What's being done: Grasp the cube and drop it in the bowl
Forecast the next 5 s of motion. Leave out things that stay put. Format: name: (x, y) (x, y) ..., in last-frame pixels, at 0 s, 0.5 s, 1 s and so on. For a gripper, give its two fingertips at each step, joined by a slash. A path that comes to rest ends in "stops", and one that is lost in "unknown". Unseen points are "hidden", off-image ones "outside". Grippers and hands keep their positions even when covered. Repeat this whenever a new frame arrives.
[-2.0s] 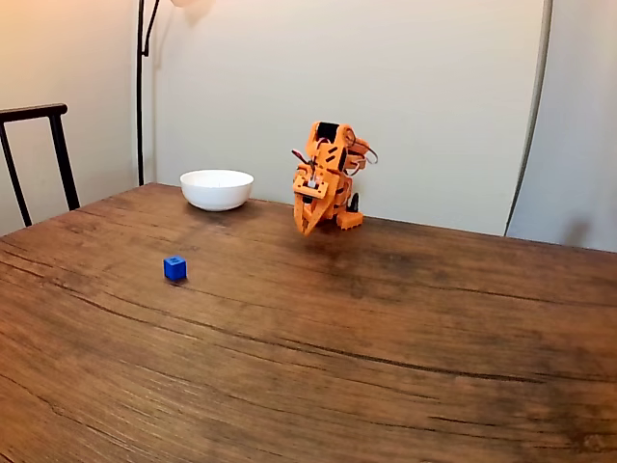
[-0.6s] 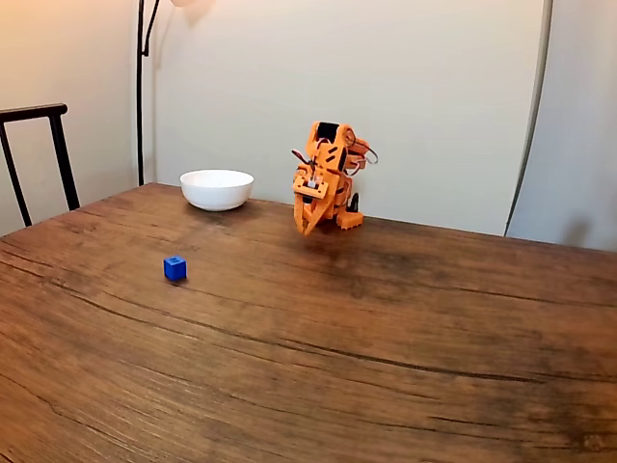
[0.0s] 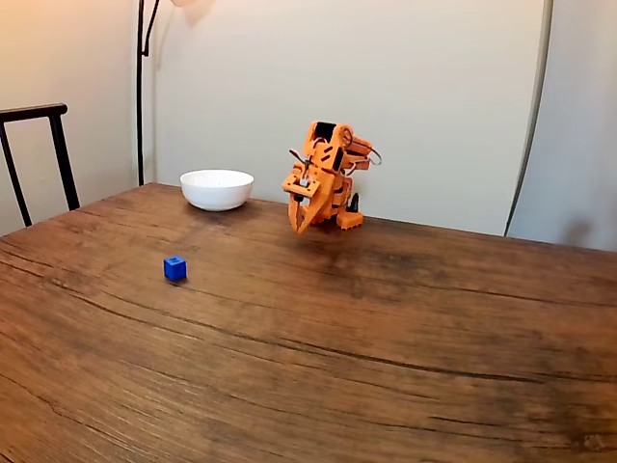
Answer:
gripper: (291, 225)/(291, 225) (291, 223)/(291, 223) (305, 223)/(305, 223) (311, 197)/(310, 197) (298, 150)/(298, 150) (268, 125)/(267, 125) (230, 138)/(230, 138) (198, 187)/(198, 187) (189, 218)/(178, 215) (169, 231)/(144, 224) (171, 249)/(146, 239)

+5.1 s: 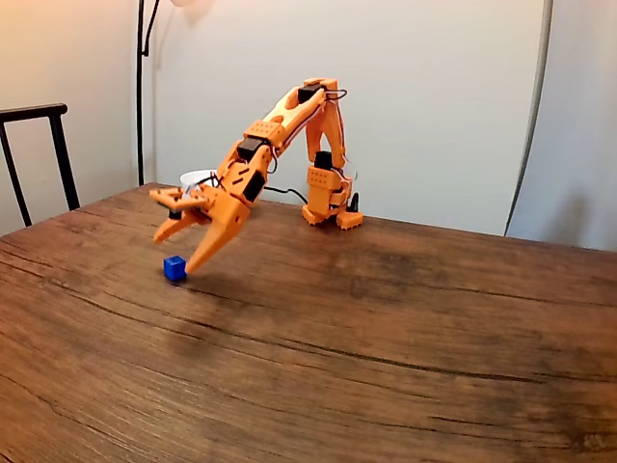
blue cube: (174, 268) (175, 269) (178, 270) (183, 272) (186, 273) (188, 274) (193, 222) (221, 164) (228, 148) (214, 136) (220, 132)
gripper: (172, 254)/(148, 244) (169, 265)/(146, 255) (170, 270)/(158, 264) (173, 272)/(165, 268) (174, 272)/(167, 269) (177, 270)/(170, 267) (185, 202)/(177, 201) (215, 154)/(206, 154) (218, 145)/(211, 144) (194, 134)/(197, 135) (197, 126)/(204, 129)

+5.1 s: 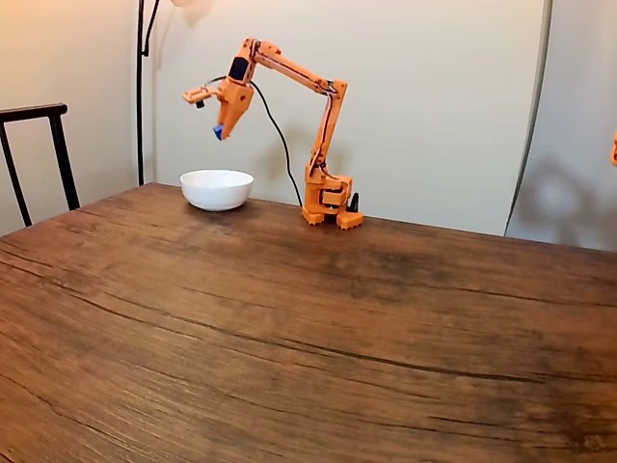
blue cube: (221, 131) (220, 161) (219, 181) hidden hidden hidden hidden hidden hidden hidden hidden
gripper: (201, 128)/(209, 131) (201, 159)/(208, 162) (198, 163)/(209, 167) (196, 158)/(202, 160) (219, 126)/(220, 126) (279, 131)/(278, 131) (312, 141)/(311, 141) (321, 162)/(321, 162) (319, 211)/(318, 211) (306, 225)/(305, 225) (300, 227)/(300, 227)

